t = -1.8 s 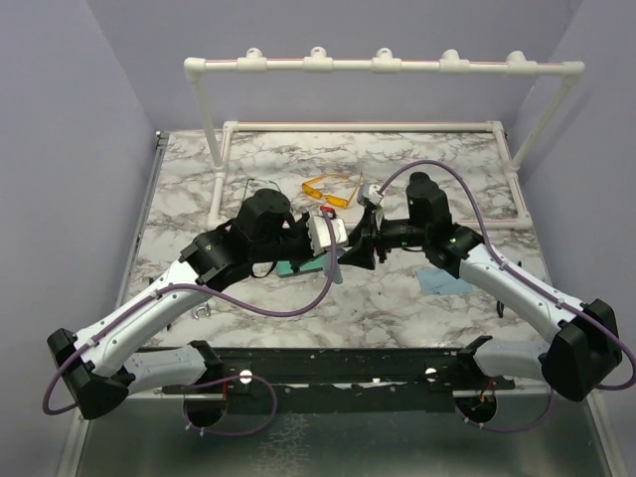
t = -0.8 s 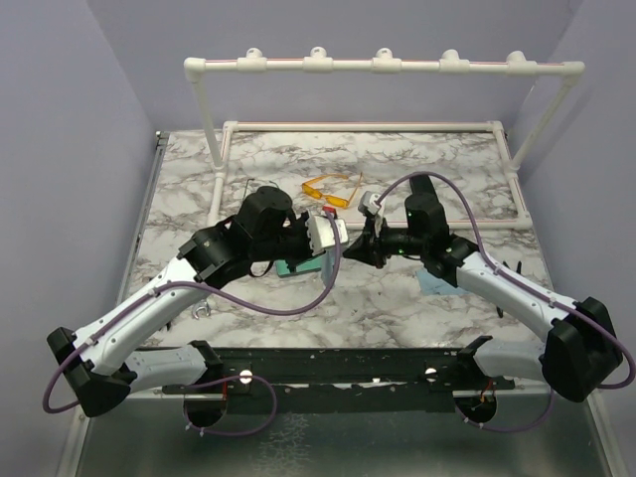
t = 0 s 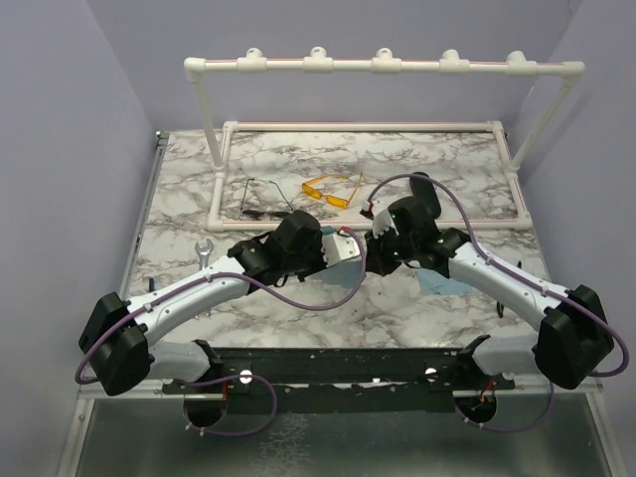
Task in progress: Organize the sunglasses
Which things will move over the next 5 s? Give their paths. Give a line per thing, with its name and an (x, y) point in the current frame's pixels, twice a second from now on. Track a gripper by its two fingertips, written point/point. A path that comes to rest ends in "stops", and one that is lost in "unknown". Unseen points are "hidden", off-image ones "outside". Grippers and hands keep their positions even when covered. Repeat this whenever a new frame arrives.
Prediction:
light blue cleaning cloth: (338, 271) (342, 270) (334, 301) (331, 310) (330, 313) (332, 309) stops
robot's left gripper: (321, 261)/(322, 261) (323, 262)/(323, 262) (310, 293)/(310, 293) (306, 308)/(306, 308) (308, 303)/(308, 303) (310, 295)/(310, 295) (310, 296)/(310, 296) (310, 297)/(310, 297) (308, 290)/(310, 305) (308, 278)/(306, 302) (308, 303)/(304, 315)
robot's right gripper: (364, 268)/(364, 268) (365, 272)/(365, 272) (354, 316)/(354, 316) (351, 335)/(351, 335) (354, 328)/(354, 328) (355, 315)/(355, 315) (356, 315)/(356, 315) (357, 317)/(357, 317) (356, 318)/(361, 316) (359, 300)/(372, 295) (345, 326)/(353, 316)

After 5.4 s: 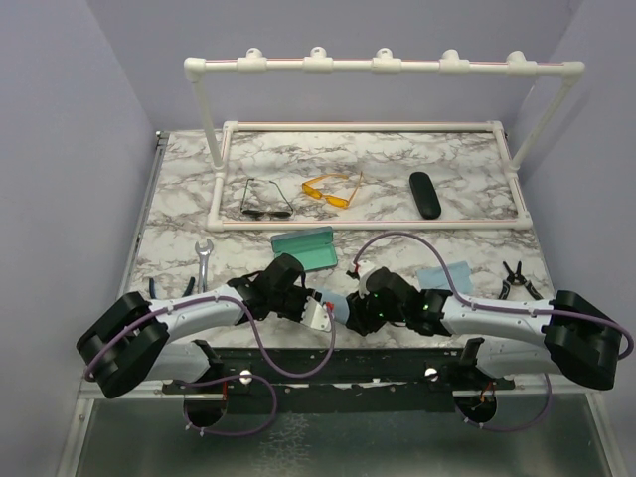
light blue cleaning cloth: (333, 306) (333, 306) (333, 306) (332, 306) (329, 305) (324, 303) (313, 278) (308, 260) (306, 255) (307, 259) (306, 263)
robot's left gripper: (312, 301)/(309, 312) (310, 307)/(310, 307) (307, 308)/(307, 308) (307, 307)/(307, 307) (307, 307)/(307, 307) (306, 303)/(306, 303) (297, 275)/(297, 275) (285, 254)/(285, 254) (282, 252)/(282, 252) (281, 262)/(281, 262) (284, 271)/(284, 271)
robot's right gripper: (347, 325)/(355, 318) (347, 325)/(356, 317) (349, 328)/(356, 316) (342, 331)/(346, 322) (345, 322)/(345, 322) (343, 312)/(343, 312) (341, 270)/(341, 270) (331, 249)/(332, 249) (326, 239)/(326, 239) (324, 244)/(324, 244) (328, 256)/(328, 256)

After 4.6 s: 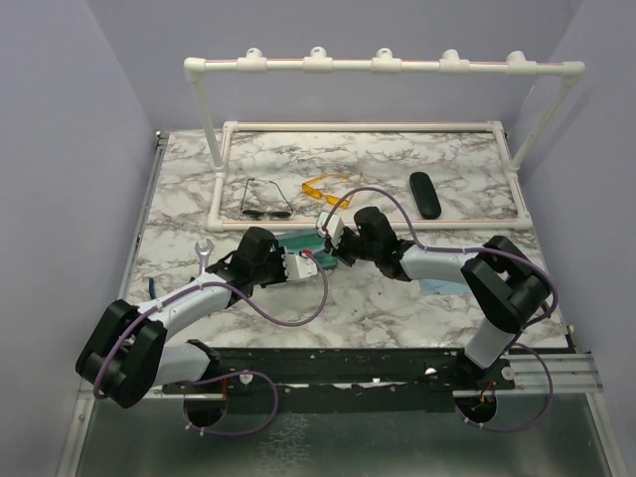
robot's left gripper: (282, 265)/(282, 265) (284, 272)/(284, 272) (284, 266)/(284, 266) (283, 270)/(283, 270) (284, 276)/(284, 276) (285, 266)/(285, 266) (284, 258)/(284, 258) (283, 259)/(283, 259) (282, 257)/(282, 257) (280, 258)/(282, 263) (278, 252)/(280, 258)
robot's right gripper: (326, 249)/(326, 249) (328, 257)/(328, 257) (331, 259)/(331, 259) (333, 263)/(333, 263) (330, 265)/(330, 265) (329, 252)/(329, 252) (328, 245)/(328, 245) (328, 247)/(328, 247) (327, 248)/(327, 248) (326, 247)/(327, 244) (326, 245)/(332, 237)

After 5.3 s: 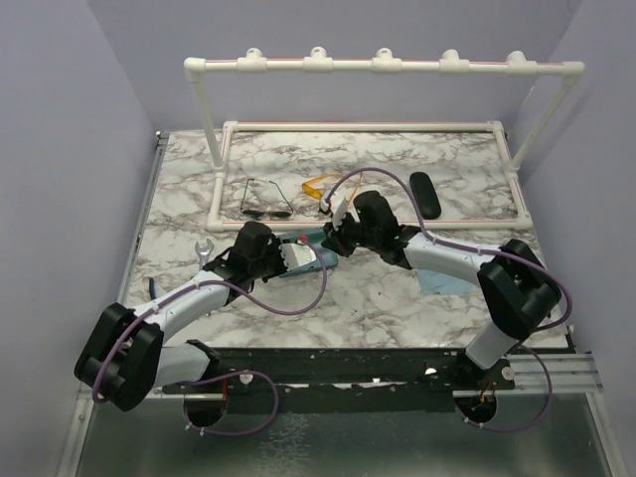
robot's left gripper: (282, 255)/(284, 262) (291, 247)/(292, 251) (287, 259)/(288, 262) (285, 257)/(286, 264) (292, 259)/(294, 268) (291, 259)/(293, 270) (291, 265)/(292, 267) (288, 265)/(288, 265) (284, 260)/(284, 264) (288, 254)/(289, 263) (295, 257)/(295, 261)
robot's right gripper: (322, 244)/(324, 241) (315, 241)/(315, 241) (320, 248)/(320, 248) (326, 255)/(326, 255) (326, 253)/(328, 251) (325, 251)/(329, 248) (323, 251)/(329, 247) (325, 253)/(328, 251) (327, 258)/(329, 256) (327, 256)/(329, 255) (321, 258)/(322, 257)

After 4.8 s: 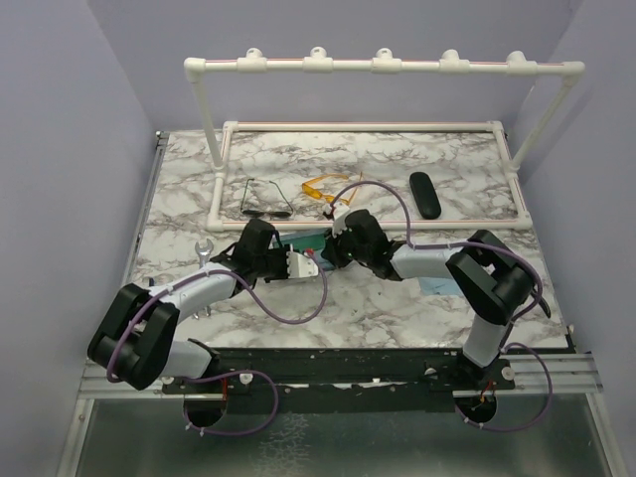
robot's left gripper: (292, 262)/(292, 265) (292, 264)/(292, 267) (290, 263)/(290, 266) (286, 263)/(286, 266) (285, 260)/(285, 265) (285, 236)/(293, 260) (248, 205)/(277, 226) (238, 180)/(248, 204) (248, 198)/(247, 219) (255, 206)/(254, 213) (255, 209)/(255, 209)
robot's right gripper: (321, 255)/(323, 254) (322, 258)/(322, 258) (327, 257)/(327, 257) (329, 258)/(329, 258) (327, 254)/(327, 254) (339, 230)/(354, 222) (374, 190)/(406, 188) (369, 204)/(399, 198) (365, 211)/(394, 204) stops

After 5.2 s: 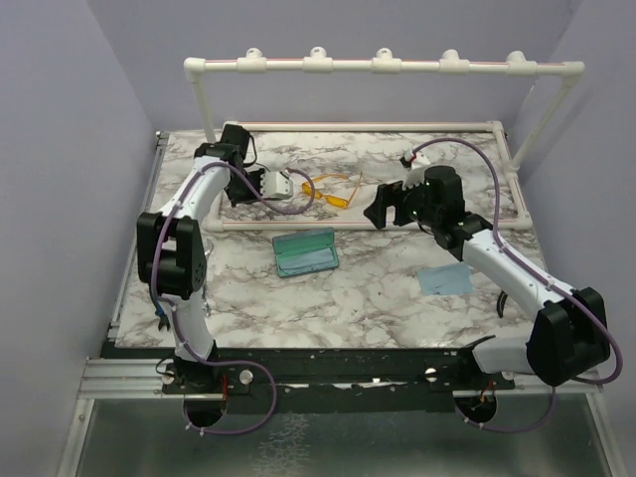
dark aviator sunglasses: (264, 186) (290, 199) (309, 233) (310, 256) (302, 258) (303, 250) (304, 240) stops
robot's left gripper: (251, 203)/(251, 203) (276, 217)/(275, 217) (311, 244)/(311, 244) (292, 263)/(292, 263) (287, 253)/(287, 253) (289, 241)/(289, 241) stops
robot's right gripper: (365, 212)/(391, 203) (365, 202)/(372, 193) (328, 231)/(328, 228) (334, 185)/(335, 181) (300, 224)/(301, 222) (330, 261)/(344, 229) (316, 270)/(332, 232) (326, 268)/(342, 232) (318, 272)/(332, 235) (307, 258)/(319, 228) (310, 250)/(316, 235)

